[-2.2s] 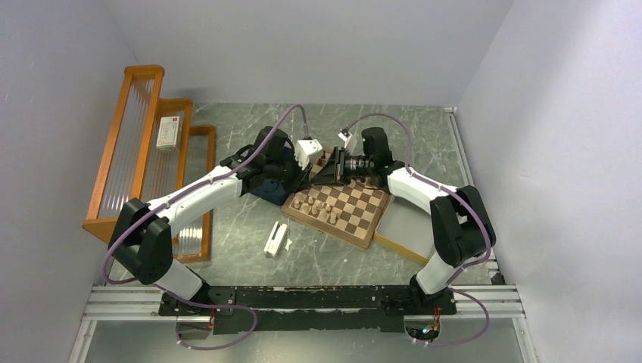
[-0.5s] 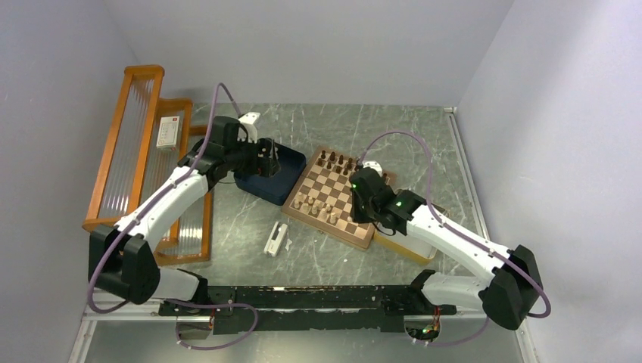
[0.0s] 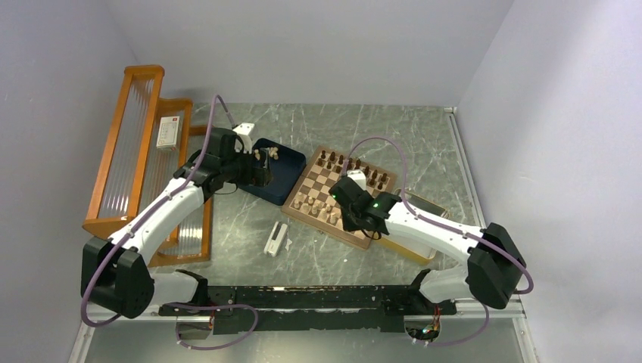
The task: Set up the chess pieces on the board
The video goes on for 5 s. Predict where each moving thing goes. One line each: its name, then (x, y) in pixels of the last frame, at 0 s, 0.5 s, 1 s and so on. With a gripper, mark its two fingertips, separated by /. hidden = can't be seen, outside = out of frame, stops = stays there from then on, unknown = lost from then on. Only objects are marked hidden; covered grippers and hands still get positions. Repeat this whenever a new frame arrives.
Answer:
robot's right gripper: (347, 223)/(351, 222) (344, 221)/(348, 221) (342, 221)/(346, 220) (343, 221)/(346, 220) (343, 220)/(346, 219) (342, 220)/(346, 219) (338, 219)/(346, 218) (334, 214)/(350, 211) (328, 209)/(345, 205) (326, 217)/(347, 208) (327, 220)/(348, 209)

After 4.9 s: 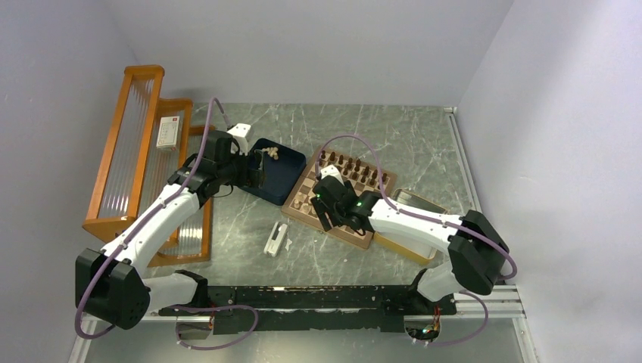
robot's left gripper: (240, 171)/(265, 176) (240, 171)/(265, 176) (240, 171)/(265, 176) (240, 171)/(265, 176) (240, 171)/(265, 176) (243, 164)/(266, 169) (256, 146)/(265, 148) (253, 152)/(262, 152) (257, 156)/(264, 157) (256, 151)/(261, 152) (259, 152)/(265, 152)

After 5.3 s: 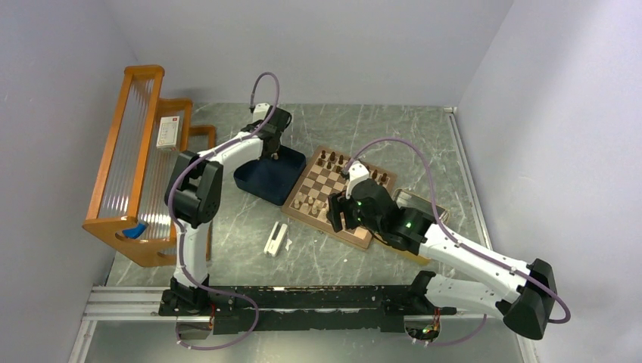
robot's left gripper: (258, 150)/(265, 149) (258, 151)/(264, 149) (256, 155)/(261, 154) (255, 154)/(259, 153) (257, 155)/(259, 154) (257, 144)/(259, 143) (270, 148)/(271, 148) (274, 157)/(280, 158) (273, 153)/(279, 153) (272, 155)/(279, 156) (274, 159)/(277, 159)
robot's right gripper: (328, 214)/(347, 205) (328, 214)/(348, 204) (330, 214)/(349, 204) (330, 214)/(350, 204) (330, 215)/(350, 205) (330, 215)/(350, 207) (345, 189)/(368, 187) (354, 176)/(375, 177) (353, 179)/(373, 179) stops

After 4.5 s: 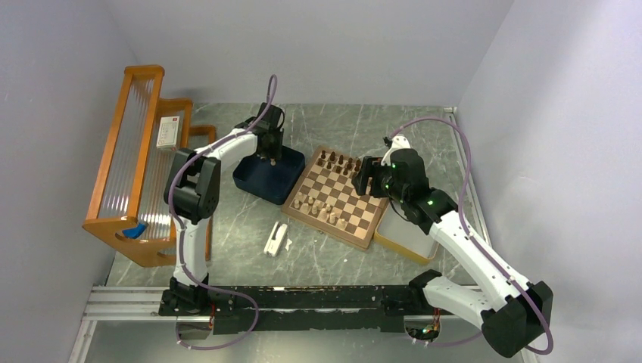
robot's left gripper: (272, 156)/(279, 157) (274, 159)/(277, 159) (277, 156)/(279, 156) (300, 147)/(302, 148) (340, 192)/(342, 193) (357, 215)/(359, 217) (367, 222)/(369, 224) (364, 226)/(366, 228) (363, 229)/(365, 231) stops
robot's right gripper: (354, 180)/(374, 179) (354, 182)/(374, 182) (355, 186)/(375, 186) (370, 175)/(390, 181) (387, 165)/(405, 176) (406, 160)/(424, 173) (421, 150)/(438, 166) (419, 150)/(435, 166) (418, 150)/(434, 166) (417, 150)/(433, 166) (412, 149)/(427, 164)

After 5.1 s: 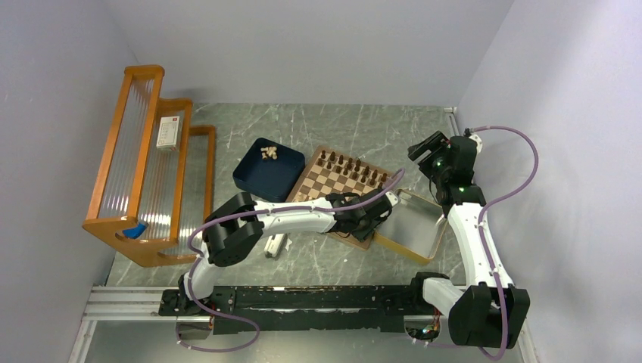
robot's left gripper: (359, 227)/(367, 235) (360, 211)/(369, 219) (331, 177)/(341, 182) (293, 152)/(304, 155) (270, 149)/(278, 150) (274, 152)/(280, 153) (277, 151)/(282, 151) (277, 150)/(282, 151) (275, 150)/(281, 151) stops
robot's right gripper: (411, 148)/(426, 163) (409, 146)/(424, 162) (400, 147)/(415, 161) (368, 168)/(385, 176) (341, 175)/(360, 177) (339, 172)/(357, 174) stops

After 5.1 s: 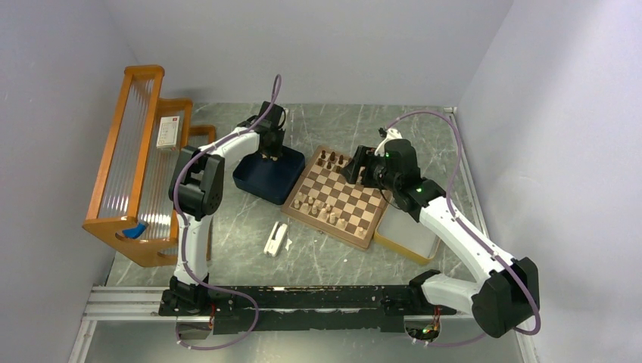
light wooden chess pawn: (274, 156) hidden hidden hidden hidden hidden hidden hidden hidden (337, 212) (337, 212)
robot's left gripper: (276, 154)/(278, 155) (275, 149)/(277, 150) (285, 143)/(287, 144) (325, 168)/(326, 169) (347, 197)/(348, 198) (345, 205)/(346, 206) (340, 209)/(342, 210) (339, 210)/(342, 211) (337, 209)/(343, 213) (341, 202)/(350, 208) (329, 179)/(338, 184)
robot's right gripper: (342, 171)/(361, 173) (344, 175)/(363, 177) (352, 179)/(372, 182) (376, 177)/(396, 184) (383, 174)/(403, 182) (386, 173)/(405, 182) (386, 175)/(405, 183) (385, 175)/(405, 183) (384, 177)/(404, 185) (380, 176)/(399, 183) (375, 178)/(394, 185)

